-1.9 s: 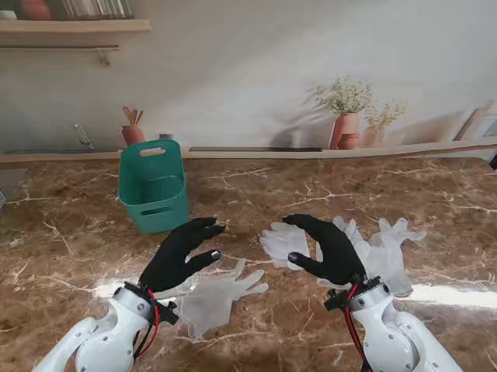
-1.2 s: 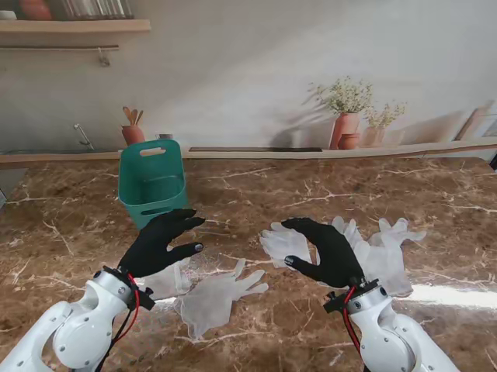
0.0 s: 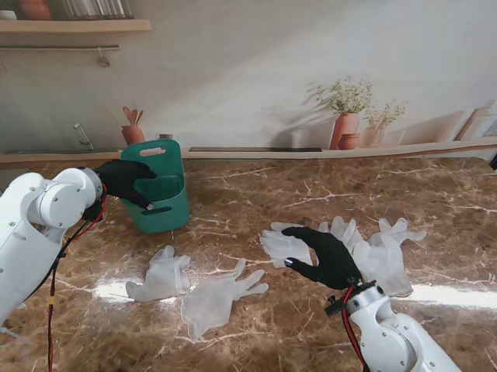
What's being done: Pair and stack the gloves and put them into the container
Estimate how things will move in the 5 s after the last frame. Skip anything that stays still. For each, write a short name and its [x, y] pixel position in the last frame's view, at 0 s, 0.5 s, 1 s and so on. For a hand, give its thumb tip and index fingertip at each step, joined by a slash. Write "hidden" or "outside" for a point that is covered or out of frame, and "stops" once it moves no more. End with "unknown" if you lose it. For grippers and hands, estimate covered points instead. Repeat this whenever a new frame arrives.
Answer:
green plastic basket: [153, 186] [154, 186] [160, 184] [187, 178] [221, 176] [257, 175] [264, 175] [263, 177] stops
left robot hand: [151, 208]/[155, 175] [160, 217]/[165, 198] [168, 213]/[174, 194] [195, 203]/[199, 183] [226, 200]/[230, 180] [257, 201]/[263, 182] [263, 203]/[270, 184] [261, 206]/[268, 188] [263, 209]/[268, 191] [271, 208]/[270, 190] [283, 206]/[277, 189]
right robot hand: [286, 262]/[282, 232] [287, 261]/[283, 232] [290, 262]/[286, 234] [294, 261]/[290, 232] [300, 259]/[297, 231] [308, 258]/[306, 230] stops

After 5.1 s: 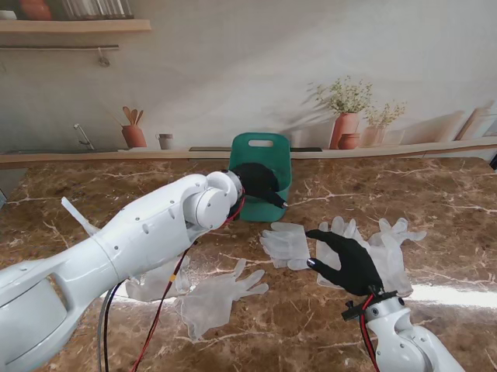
translucent white glove: [286, 246] [286, 246] [286, 246] [286, 246] [286, 246] [286, 246] [286, 246] [284, 245] [281, 251] [261, 264] [258, 264]
left robot hand: [285, 205]/[278, 188] [280, 198]/[278, 172] [239, 219]/[233, 186] [223, 251]/[221, 219] [220, 277]/[228, 247] [218, 281]/[225, 251] [214, 280]/[221, 249] [213, 279]/[218, 248] [214, 278]/[219, 246] [220, 275]/[226, 241] [234, 275]/[239, 231]
right robot hand: [308, 262]/[306, 233] [303, 261]/[300, 232] [301, 256]/[298, 227] [293, 263]/[289, 234] [290, 274]/[284, 242] [293, 274]/[283, 243] [277, 270]/[274, 257] [283, 267]/[277, 255] [283, 258]/[279, 249] [270, 254]/[268, 246] [270, 249]/[269, 240]

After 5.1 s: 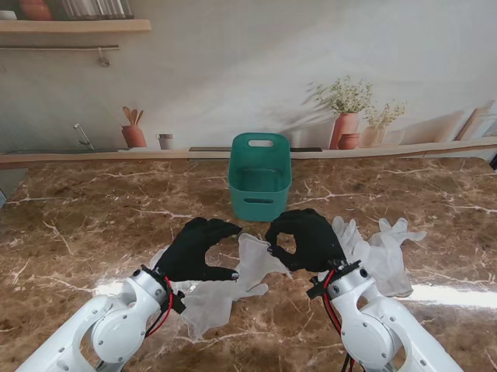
translucent white glove: [258, 263] [257, 265] [256, 270] [265, 274] [262, 306] [267, 317] [275, 314] [272, 299] [270, 283] [267, 284] [266, 285]
left robot hand: [237, 275]/[241, 229] [242, 264]/[244, 215] [248, 265]/[248, 242] [250, 268]/[246, 251] [256, 292]/[251, 274] [257, 306]/[253, 286] [256, 297]/[252, 280] [257, 267]/[252, 252] [257, 249]/[253, 235] [252, 246]/[250, 233] [234, 245]/[237, 229]
right robot hand: [270, 249]/[269, 239] [270, 253]/[269, 243] [270, 255]/[268, 245] [288, 260]/[288, 250] [300, 285]/[299, 275] [302, 298]/[302, 288] [300, 286]/[299, 277] [293, 260]/[291, 251] [292, 244]/[292, 237] [289, 243]/[291, 236] [291, 247]/[293, 239]

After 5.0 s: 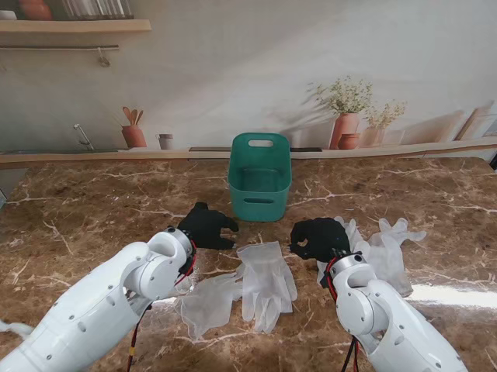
translucent white glove: [217, 298] [217, 298] [217, 298] [217, 298] [215, 298] [202, 297] [195, 284] [197, 265] [204, 256] [216, 255] [224, 257]
crumpled translucent white glove: [162, 277] [162, 277] [162, 277] [162, 277] [161, 277] [156, 277] [143, 278] stops
left robot hand: [234, 245]/[237, 229] [209, 284]/[217, 267] [185, 315]/[204, 298] [177, 324]/[198, 308] [184, 316]/[196, 305] [173, 310]/[177, 304] [171, 282]/[170, 276] [186, 250]/[185, 242] [203, 237]/[203, 228] [219, 234]/[220, 226] [229, 236]/[229, 228]
right robot hand: [291, 247]/[293, 239] [289, 251]/[291, 244] [284, 252]/[287, 245] [281, 252]/[284, 245] [279, 253]/[282, 246] [278, 252]/[281, 246] [274, 252]/[277, 244] [267, 249]/[269, 230] [260, 248]/[262, 213] [251, 250]/[256, 206] [244, 250]/[248, 211]

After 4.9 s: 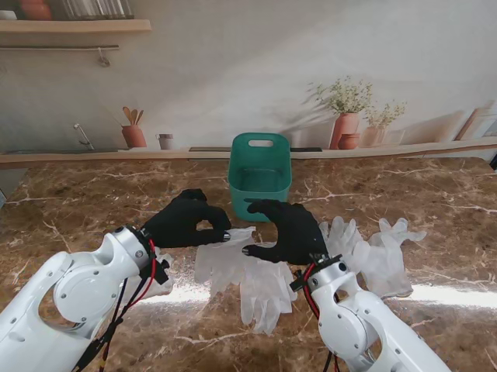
translucent white glove: [224, 257] [226, 257] [228, 260] [242, 256] [246, 252] [245, 250] [236, 254] [222, 264] [218, 264] [223, 270] [235, 271]
left robot hand: [228, 236]/[229, 228] [231, 235]/[231, 226] [233, 236]/[232, 227] [234, 236]/[242, 219] [228, 258]/[236, 219] [234, 244]/[240, 221] [229, 238]/[239, 229] [226, 241]/[237, 234] [225, 239]/[238, 229] [227, 243]/[241, 233] [231, 239]/[245, 232]
right robot hand: [244, 250]/[248, 208] [242, 247]/[243, 223] [238, 244]/[240, 229] [244, 237]/[247, 222] [249, 232]/[253, 217] [248, 239]/[251, 223] [255, 245]/[248, 228] [282, 229]/[249, 208] [214, 254]/[223, 218] [225, 259]/[215, 217] [238, 254]/[226, 216]

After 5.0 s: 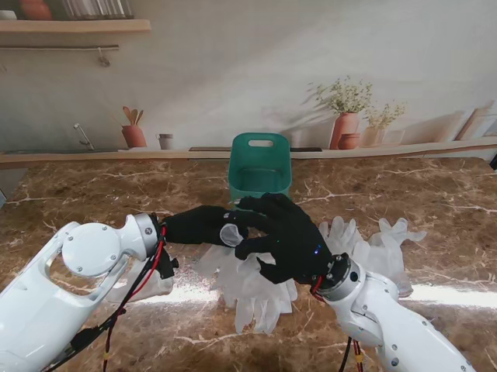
translucent white glove: [235, 271] [252, 270] [263, 260] [261, 254] [261, 250] [266, 246] [262, 252] [261, 260] [263, 263] [262, 305] [263, 306]
left robot hand: [231, 239]/[245, 232] [226, 216]/[229, 206] [241, 252]/[248, 222] [252, 257]/[253, 229] [251, 236]/[249, 224] [252, 235]/[248, 222] [248, 236]/[243, 222] [247, 255]/[241, 229] [246, 250]/[238, 228] [245, 295]/[238, 275] [244, 292]/[237, 275]
right robot hand: [238, 254]/[226, 216] [261, 252]/[253, 231] [262, 239]/[262, 220] [259, 236]/[262, 215] [256, 236]/[258, 205] [265, 247]/[273, 206] [262, 251]/[276, 229] [265, 241]/[273, 226] [267, 241]/[276, 226] [277, 284]/[283, 267] [270, 276]/[275, 261]

